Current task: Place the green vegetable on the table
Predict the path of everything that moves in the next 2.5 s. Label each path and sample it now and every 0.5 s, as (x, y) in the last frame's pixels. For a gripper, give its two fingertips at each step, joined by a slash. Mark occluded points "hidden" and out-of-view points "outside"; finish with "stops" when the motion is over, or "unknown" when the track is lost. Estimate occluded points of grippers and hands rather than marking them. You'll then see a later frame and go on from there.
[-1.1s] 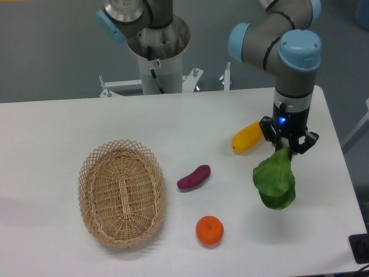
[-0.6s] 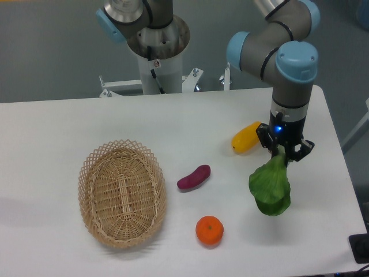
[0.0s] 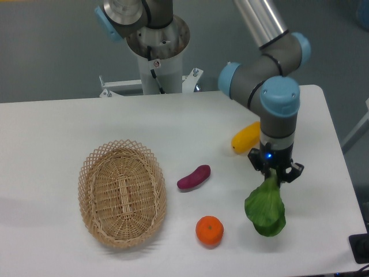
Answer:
green bok choy: (266, 206) (256, 209) stops
gripper: (280, 186)/(267, 181) (266, 188)/(254, 183) (276, 191)/(247, 178) (284, 184)/(253, 174) (318, 155)/(281, 149) (327, 128)/(293, 115)

